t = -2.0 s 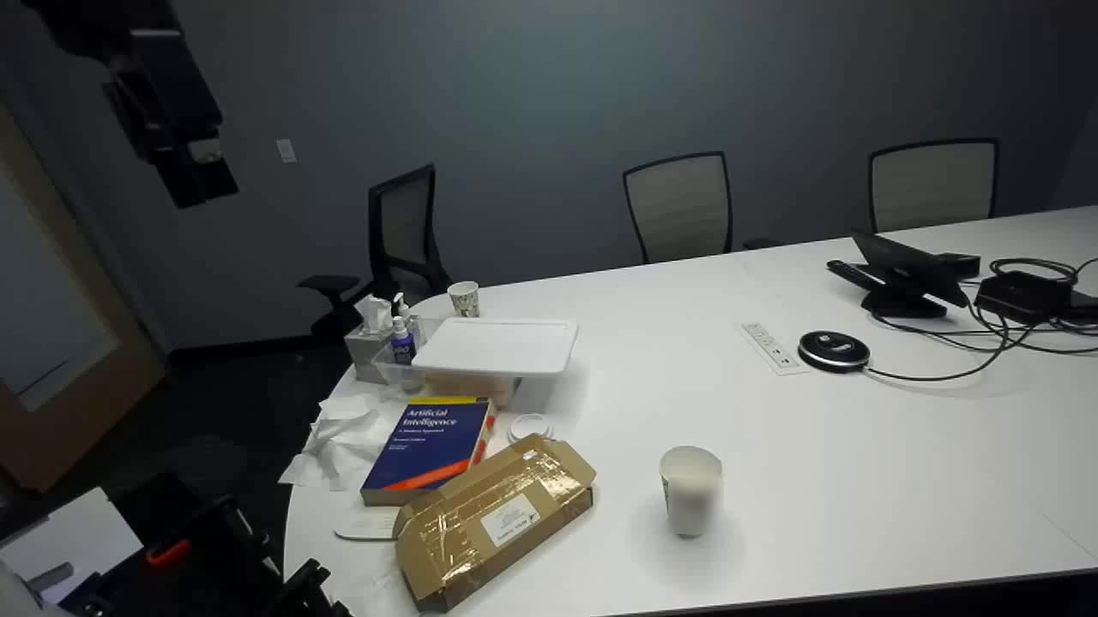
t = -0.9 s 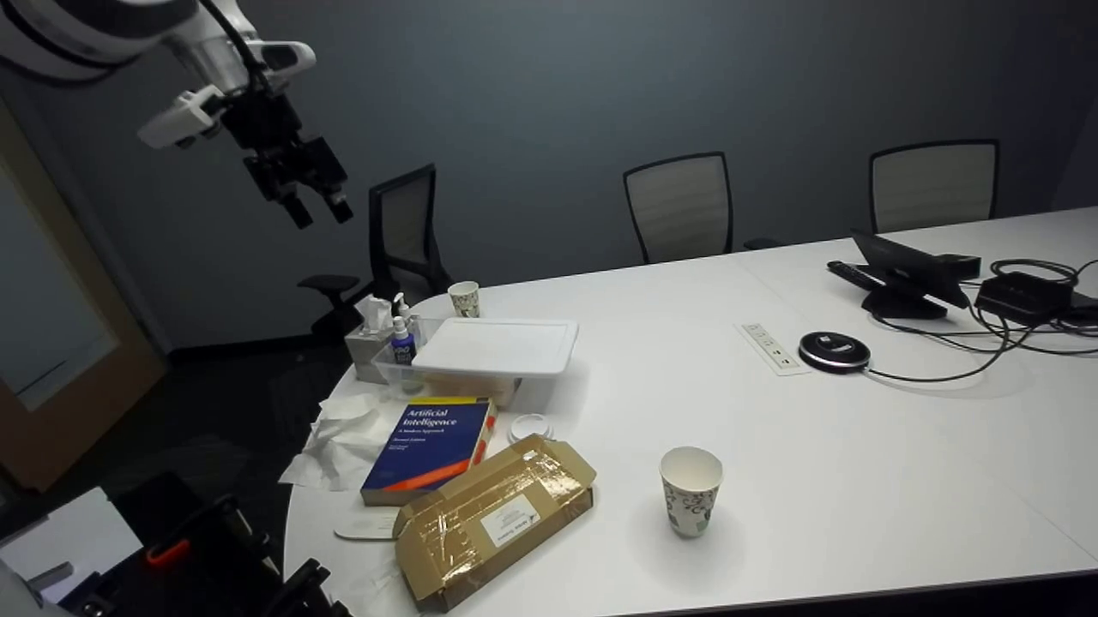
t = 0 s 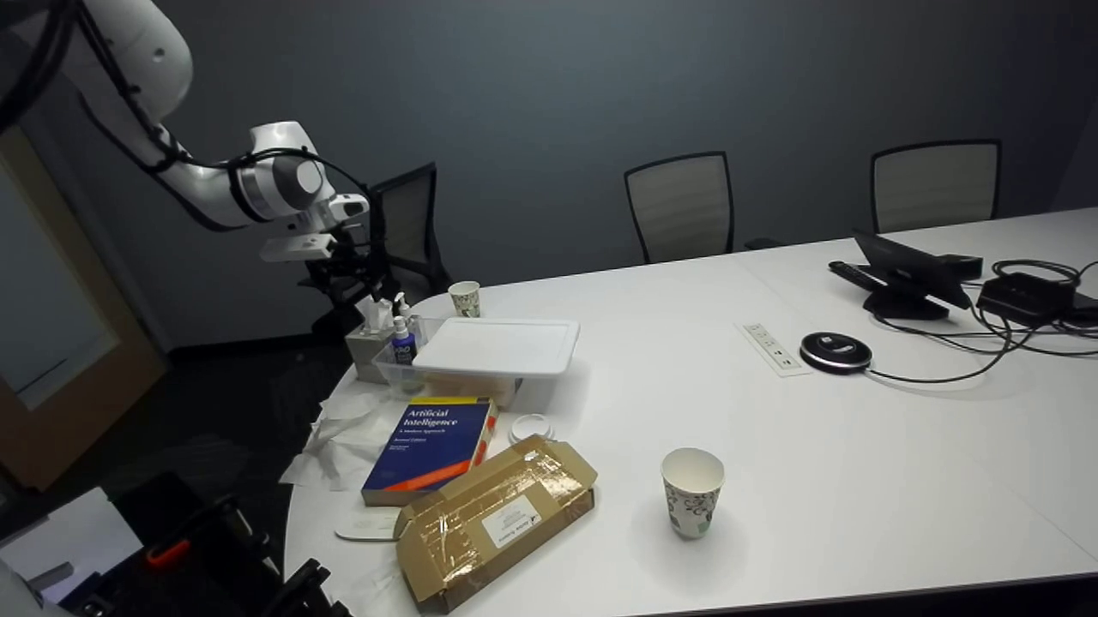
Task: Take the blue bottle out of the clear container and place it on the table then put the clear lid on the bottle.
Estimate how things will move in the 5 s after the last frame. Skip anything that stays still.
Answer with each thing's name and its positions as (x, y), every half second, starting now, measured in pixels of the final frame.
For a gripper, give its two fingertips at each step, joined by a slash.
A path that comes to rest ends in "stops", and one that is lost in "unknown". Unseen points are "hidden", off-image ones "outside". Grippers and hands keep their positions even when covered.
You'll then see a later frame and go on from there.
blue spray bottle: (407, 355) (407, 355) (407, 355) (407, 355) (407, 355) (406, 355) (403, 343) (399, 322) (390, 303) (345, 303) (330, 323)
gripper: (379, 298)/(344, 300) (403, 313)/(370, 314) (410, 324)/(379, 324) (412, 330)/(381, 329) (414, 331)/(386, 330) (408, 334)/(396, 334) (408, 333)/(398, 332) (407, 310)/(396, 310) (393, 276)/(382, 276) (347, 274)/(335, 274) (327, 294)/(315, 294)

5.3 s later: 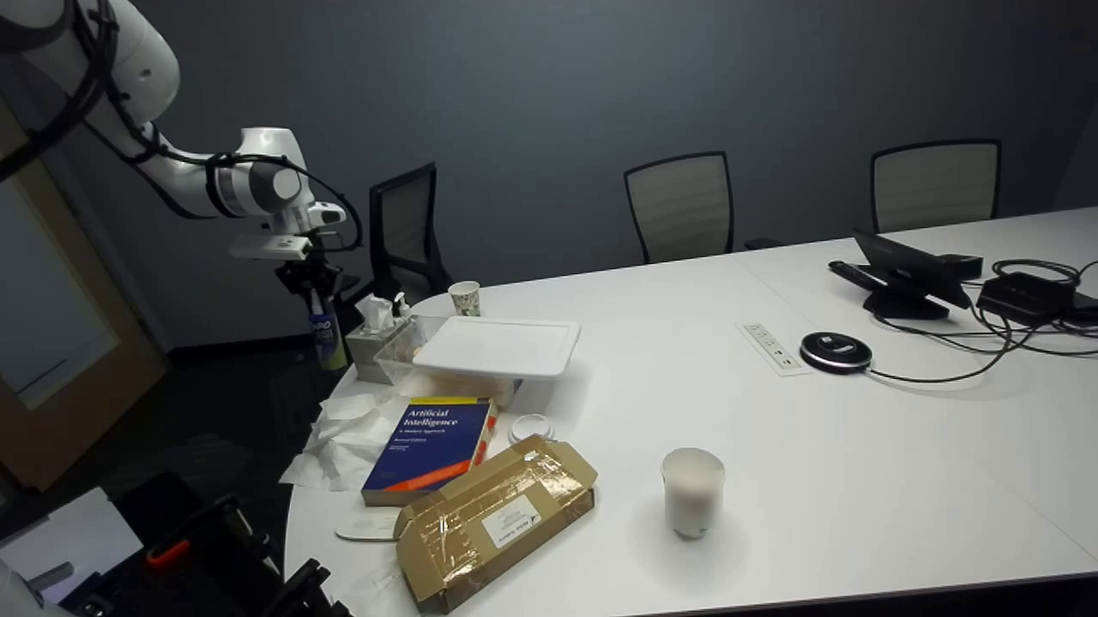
blue spray bottle: (326, 336) (336, 362) (347, 362) (358, 360) stops
gripper: (330, 309)/(317, 308) (340, 338)/(328, 337) (350, 343)/(338, 343) (361, 337)/(349, 339) (370, 332)/(339, 336) (371, 309)/(335, 311) (370, 303)/(336, 299) (344, 333)/(319, 319) (348, 364)/(330, 344) (363, 384)/(344, 364) (370, 390)/(349, 371)

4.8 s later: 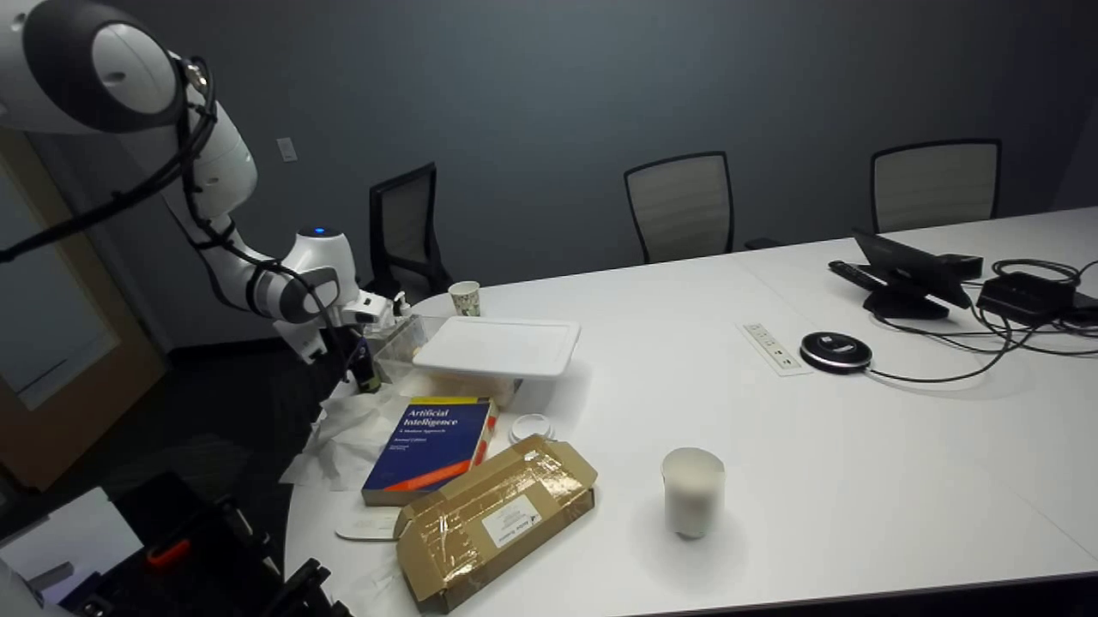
gripper: (366, 388)/(346, 368) (376, 395)/(355, 376) (384, 401)/(362, 384) (390, 398)/(365, 385) (395, 398)/(369, 385) (399, 399)/(374, 387) (401, 400)/(376, 387) (403, 399)/(383, 389) stops

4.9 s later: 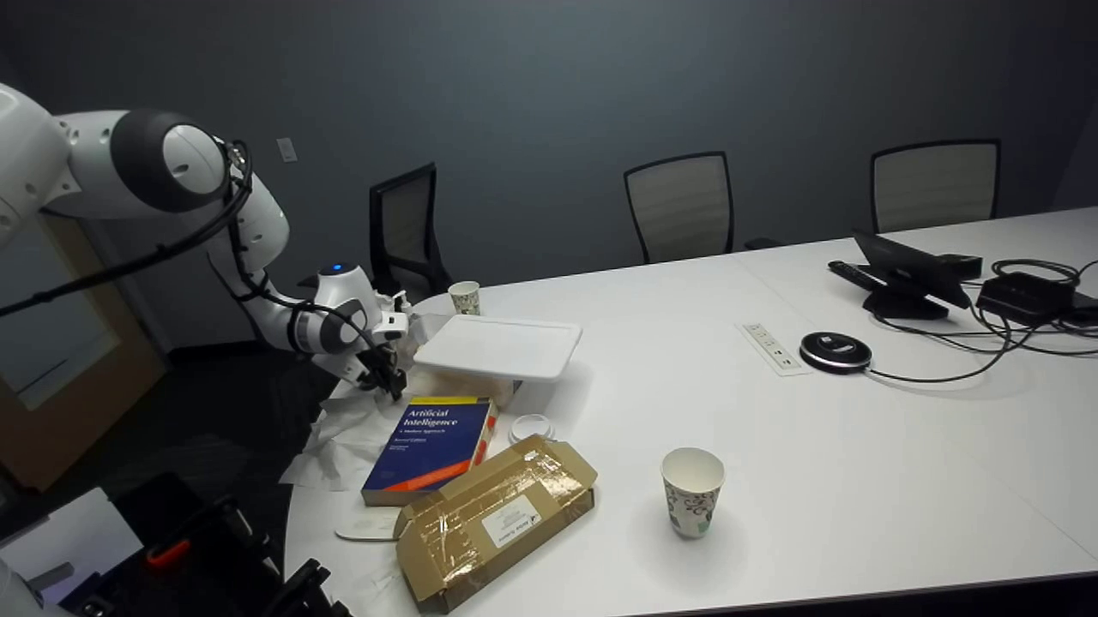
clear bottle cap: (389, 396) (389, 396) (389, 396) (389, 398) (385, 400) (382, 401) (383, 383) (374, 360) (356, 339) (339, 319) (334, 315)
gripper: (400, 396)/(388, 390) (391, 395)/(390, 395) (392, 398)/(380, 392) (397, 401)/(371, 389) (389, 403)/(372, 396) (382, 404)/(375, 401) (386, 391)/(378, 388) (386, 356)/(378, 353) (368, 318)/(359, 317) (342, 313)/(332, 313) (341, 313)/(330, 313)

